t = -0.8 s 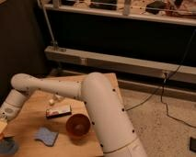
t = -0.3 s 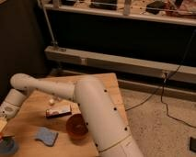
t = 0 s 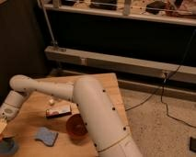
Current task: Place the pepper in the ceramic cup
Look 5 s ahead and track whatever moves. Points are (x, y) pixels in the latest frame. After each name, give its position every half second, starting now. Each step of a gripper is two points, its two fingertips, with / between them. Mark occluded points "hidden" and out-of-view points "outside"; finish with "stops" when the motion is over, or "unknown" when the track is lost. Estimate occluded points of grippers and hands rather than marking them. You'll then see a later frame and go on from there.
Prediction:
orange pepper: (0, 137) (0, 140) hidden hidden hidden hidden hidden hidden hidden hidden (0, 145)

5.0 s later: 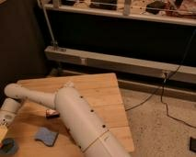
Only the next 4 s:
orange pepper: (0, 145) (0, 145) (1, 145) (2, 146) (4, 147) stops
robot's right gripper: outside outside outside outside outside outside outside (10, 119)/(9, 106) (17, 113)/(20, 97)

